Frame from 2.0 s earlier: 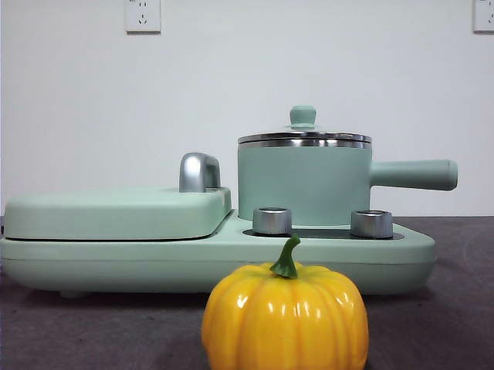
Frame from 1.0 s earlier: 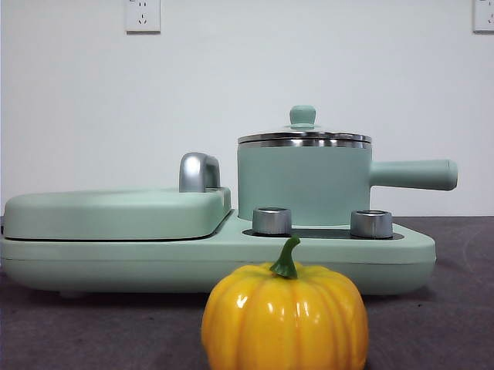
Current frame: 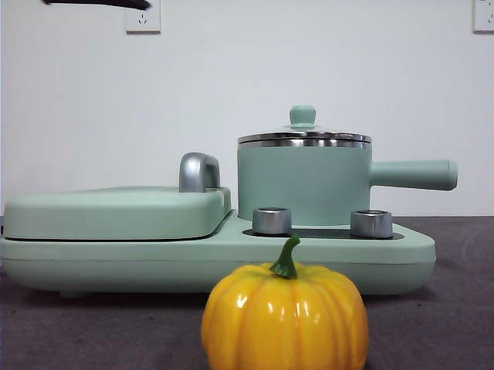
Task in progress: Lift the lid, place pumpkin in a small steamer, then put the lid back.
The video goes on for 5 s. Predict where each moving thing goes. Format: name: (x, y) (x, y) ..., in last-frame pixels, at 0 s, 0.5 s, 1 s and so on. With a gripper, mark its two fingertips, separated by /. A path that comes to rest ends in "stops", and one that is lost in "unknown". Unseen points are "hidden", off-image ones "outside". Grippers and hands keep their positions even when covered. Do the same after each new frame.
glass lid with green knob: (304, 131) (304, 131) (304, 131) (304, 131) (304, 131) (304, 131) (305, 129) (293, 106) (258, 67) (209, 39) (160, 29)
left gripper: (150, 7)/(181, 0) (220, 32)/(264, 1) (270, 82)/(321, 54) (281, 115)/(331, 101) (283, 127)/(328, 123) (291, 125)/(322, 124) (296, 123)/(323, 122) (281, 96)/(313, 93) (243, 51)/(279, 44) (194, 20)/(231, 12) (147, 8)/(182, 1)

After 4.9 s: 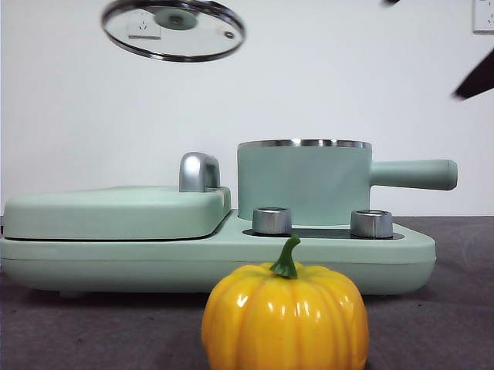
glass lid with green knob: (173, 29) (130, 31) (112, 32) stops
small orange pumpkin: (285, 318) (285, 318) (285, 318) (285, 318) (293, 316) (268, 158) (272, 84) (301, 133) hidden hidden hidden
left gripper: (158, 7)/(193, 0) (119, 10)/(153, 3) (104, 10)/(137, 4) stops
right gripper: (387, 3)/(455, 96) (270, 104)/(364, 166) (220, 219)/(330, 246) (219, 326)/(339, 310) (227, 363)/(343, 325) (212, 177)/(311, 177) (232, 88)/(304, 104) (267, 144)/(326, 146) (274, 183)/(330, 179) (274, 194)/(330, 190) (270, 193)/(330, 188)

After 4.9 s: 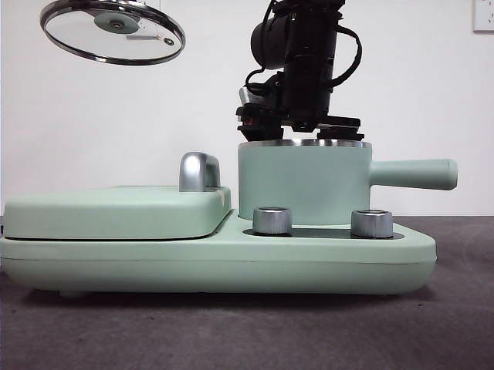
glass lid with green knob: (113, 32) (113, 32) (113, 32) (134, 33) (194, 37) (265, 62) (290, 94) (299, 113) (301, 121) (304, 127) (306, 130)
left gripper: (104, 10)/(137, 4) (104, 10)/(137, 4) (105, 10)/(138, 4) (125, 12)/(158, 6) (183, 16)/(216, 8) (251, 45)/(285, 37) (278, 81)/(309, 75) (288, 101)/(318, 97) (291, 112)/(320, 109) (294, 121)/(323, 119) (297, 124)/(326, 123)
right gripper: (270, 194)/(330, 190) (268, 181)/(331, 178) (274, 142)/(338, 142) (345, 35)/(402, 41) outside outside outside outside outside outside outside

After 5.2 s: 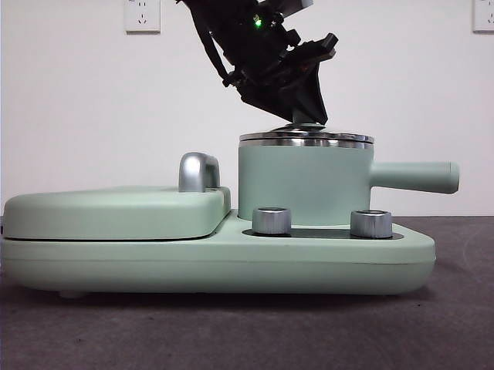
left gripper: (299, 124)/(326, 123) (299, 124)/(328, 123) (300, 113)/(353, 114) (272, 68)/(326, 48) (217, 23)/(270, 0) outside outside outside outside outside outside

